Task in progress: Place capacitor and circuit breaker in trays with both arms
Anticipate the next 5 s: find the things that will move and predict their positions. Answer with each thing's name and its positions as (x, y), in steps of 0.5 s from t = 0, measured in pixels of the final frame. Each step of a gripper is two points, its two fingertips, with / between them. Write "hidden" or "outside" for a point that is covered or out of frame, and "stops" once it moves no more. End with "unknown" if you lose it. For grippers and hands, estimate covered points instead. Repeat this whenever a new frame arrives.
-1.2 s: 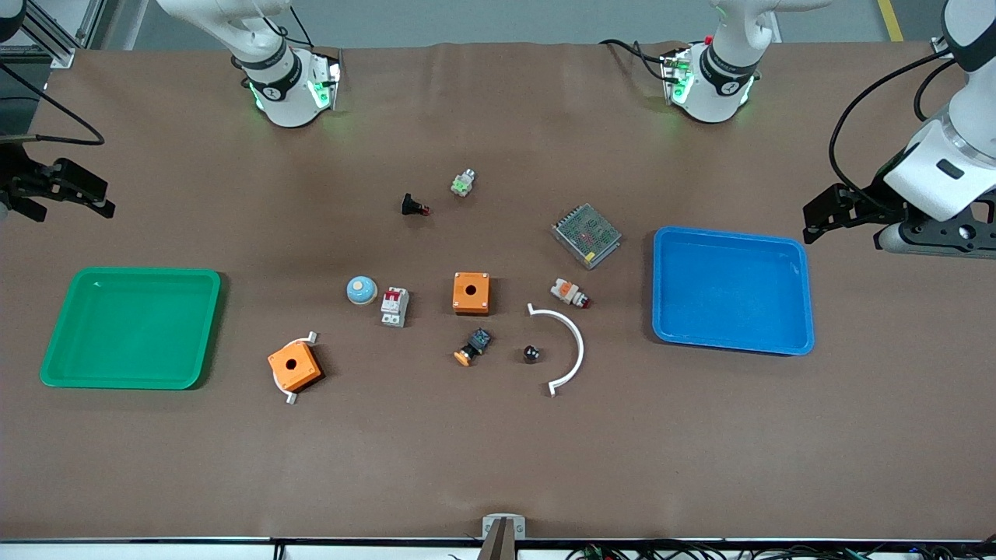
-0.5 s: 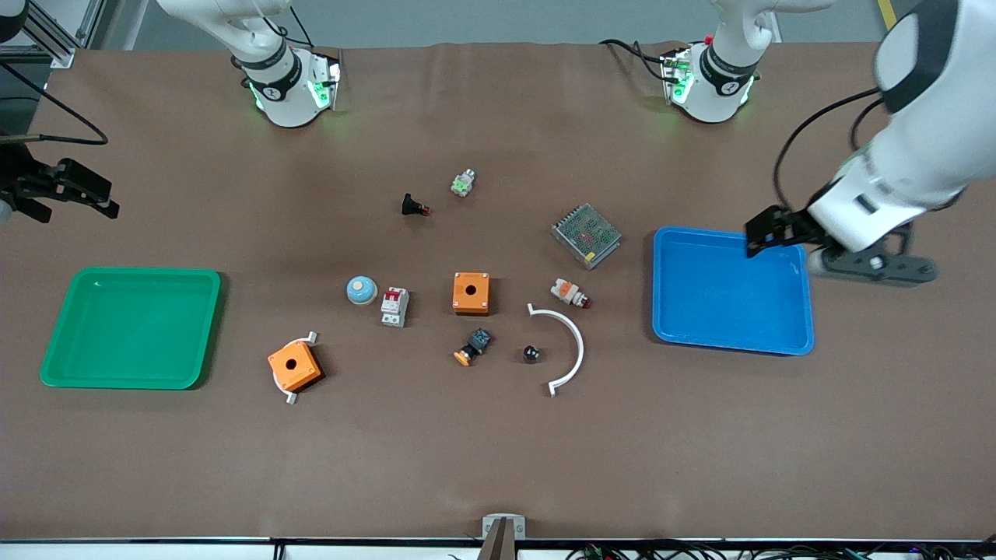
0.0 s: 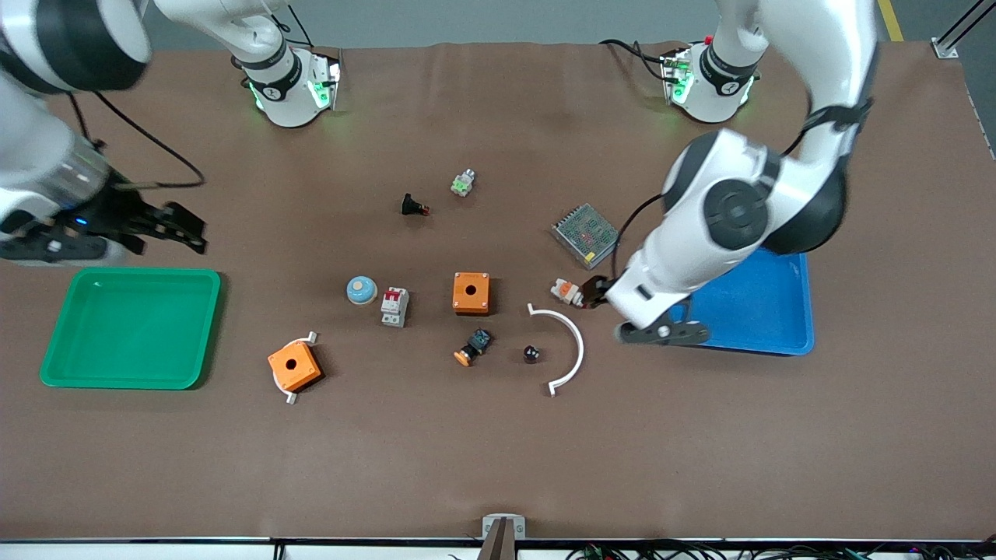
white and red circuit breaker: (395, 306) (395, 306) (395, 306) (395, 306) (395, 306) (390, 306) (352, 306) (262, 310) (172, 315) (162, 324) (161, 328)
robot's left gripper: (592, 303)/(643, 304) (529, 346)/(574, 345) (508, 352)/(550, 351) (507, 349)/(540, 349) (521, 358)/(547, 356) (522, 358)/(540, 358) (522, 359)/(538, 358) (572, 369)/(590, 367) (687, 340)/(705, 340) (720, 304)/(736, 306) (705, 302)/(720, 303)
robot's right gripper: (146, 250)/(203, 249) (282, 293)/(330, 299) (355, 311)/(393, 314) (367, 315)/(401, 317) (374, 312)/(406, 314) (385, 307)/(403, 308) (341, 302)/(360, 303) (217, 307)/(237, 306) (152, 320)/(171, 316) (146, 333)/(163, 326) (146, 338)/(171, 324)

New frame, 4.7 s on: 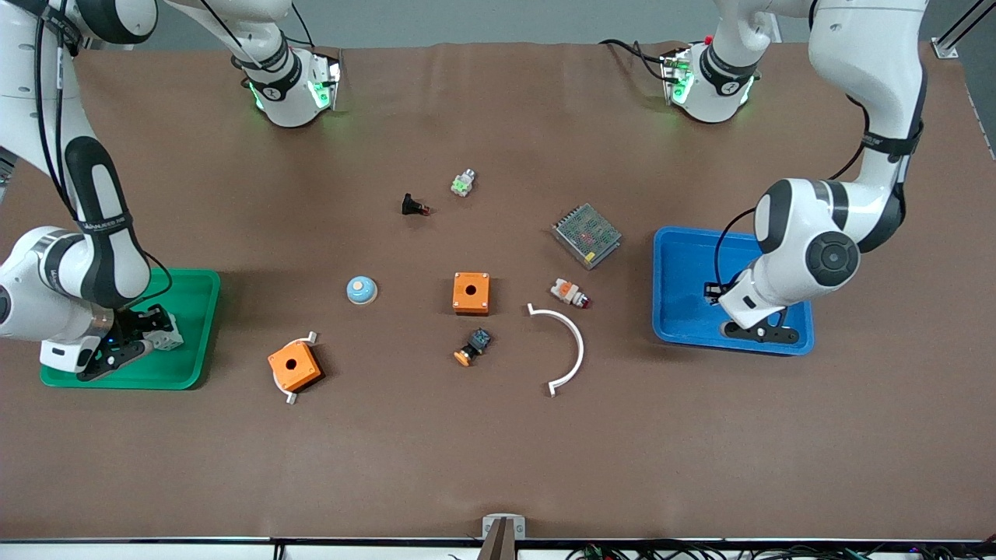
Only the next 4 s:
robot's left gripper: (711, 301)/(727, 303) (702, 304)/(722, 306) (705, 330)/(750, 334) (745, 343)/(797, 343) (805, 315)/(864, 314) (827, 295)/(892, 294) (837, 285)/(903, 285) (837, 282)/(902, 283) (836, 274)/(904, 274)
robot's right gripper: (149, 336)/(167, 327) (140, 337)/(174, 318) (110, 311)/(153, 298) (116, 257)/(170, 256) (98, 221)/(156, 220) (102, 213)/(158, 214) (95, 211)/(152, 213) (84, 203)/(142, 206) (76, 203)/(134, 205)

